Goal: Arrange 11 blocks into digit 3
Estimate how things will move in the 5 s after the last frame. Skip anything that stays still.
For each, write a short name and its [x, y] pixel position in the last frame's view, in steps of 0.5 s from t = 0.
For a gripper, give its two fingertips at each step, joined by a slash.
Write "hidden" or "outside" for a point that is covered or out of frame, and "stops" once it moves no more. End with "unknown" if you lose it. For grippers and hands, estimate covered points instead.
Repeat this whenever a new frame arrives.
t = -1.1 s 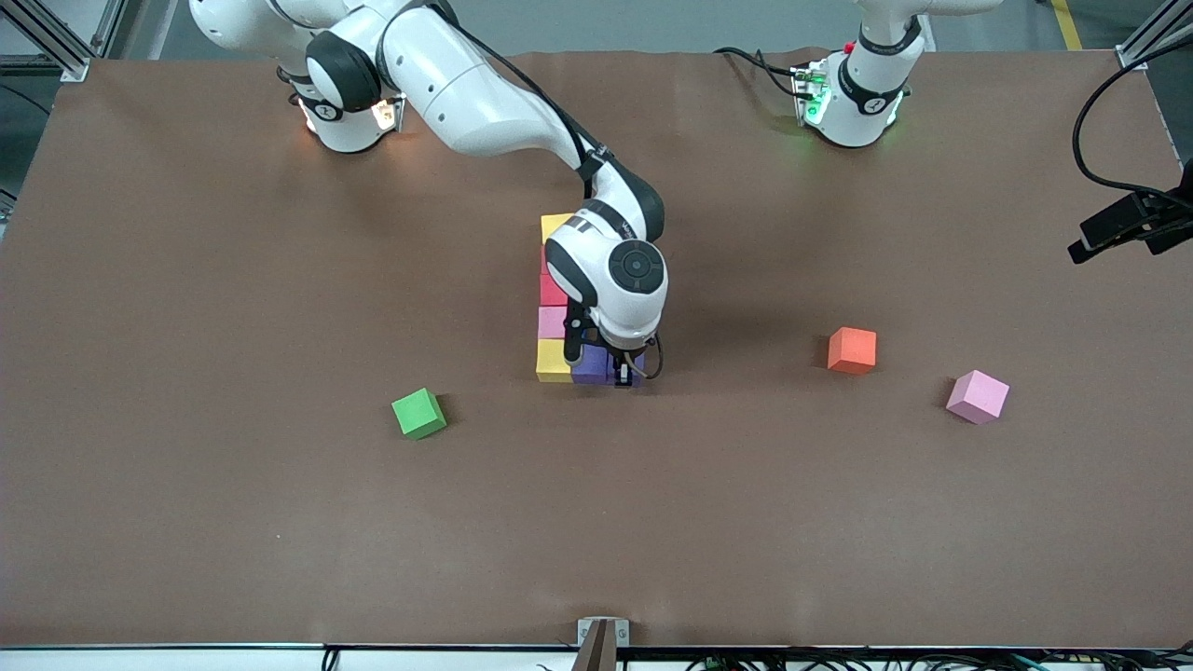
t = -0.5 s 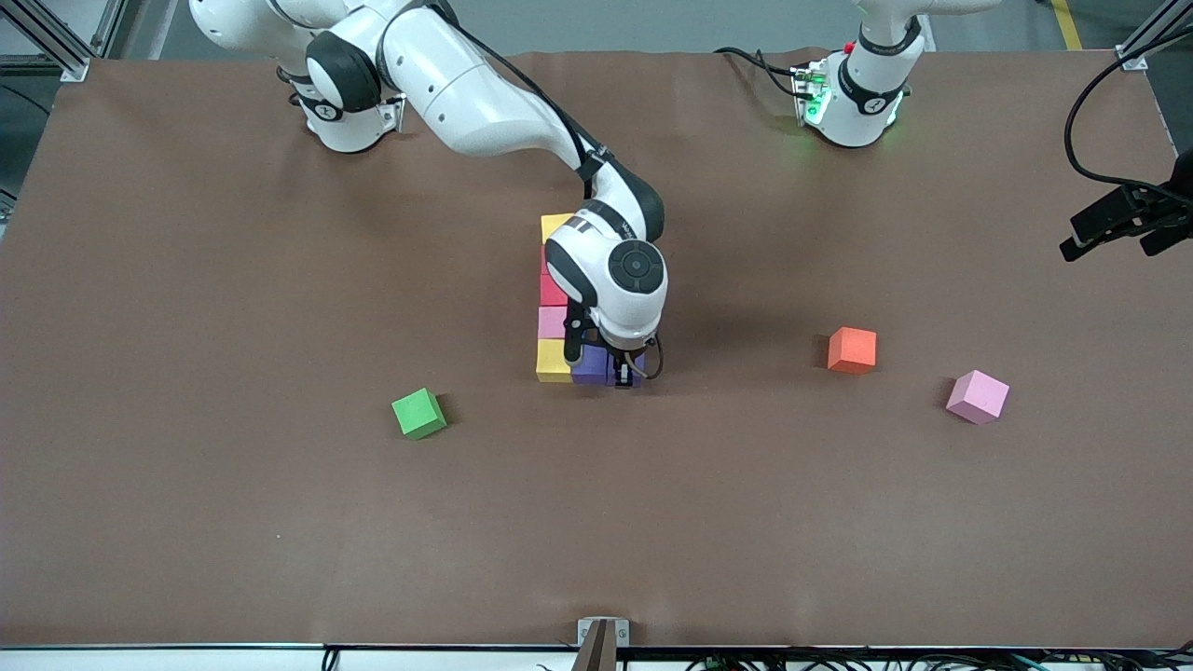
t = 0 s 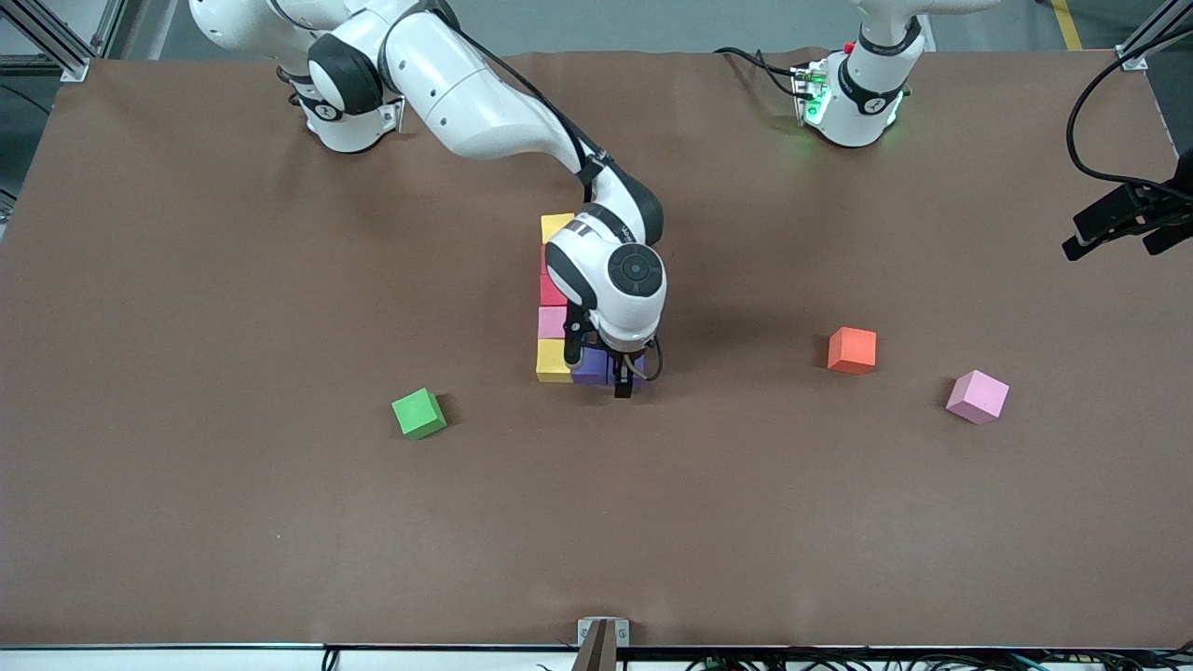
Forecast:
robot's right gripper: [622, 342]/[621, 388] [622, 341]/[622, 386] [629, 329]/[629, 377] [567, 322]/[585, 374] [427, 349]/[467, 397] [248, 374]/[306, 400] [147, 358]/[214, 366] [103, 320]/[173, 326] [44, 281]/[122, 289] [25, 262]/[102, 271] [50, 262]/[126, 269]

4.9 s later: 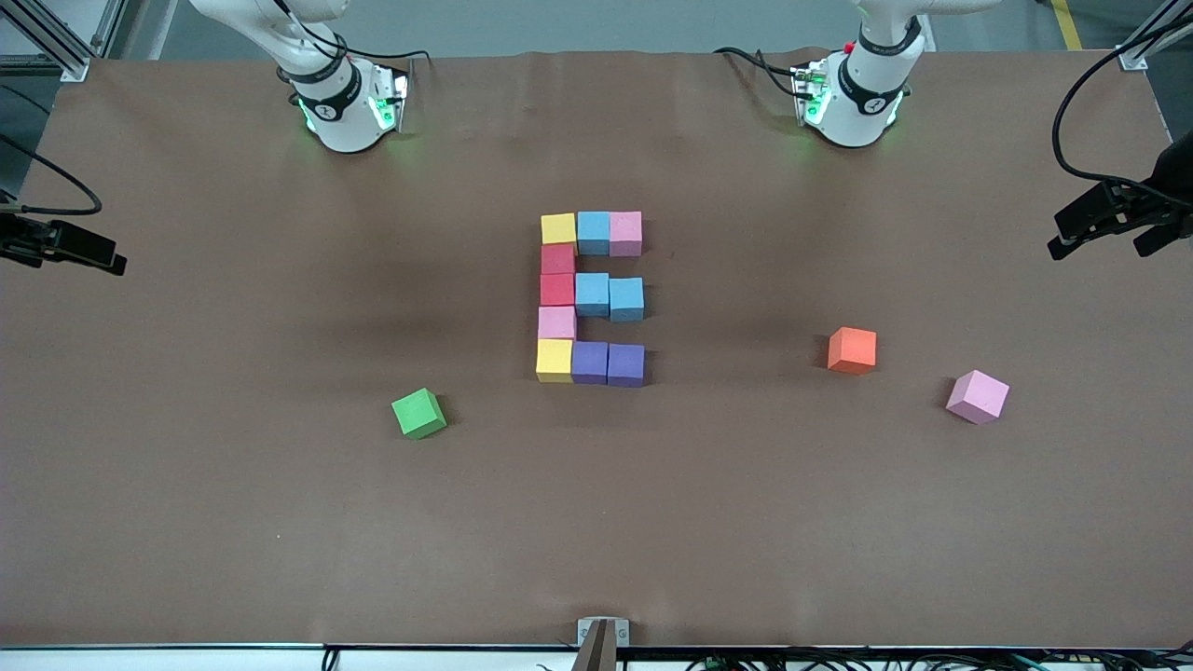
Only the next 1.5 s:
robot's right gripper: [45, 260]/[122, 267] [73, 259]/[148, 263] [56, 248]/[133, 253] [37, 234]/[116, 241]

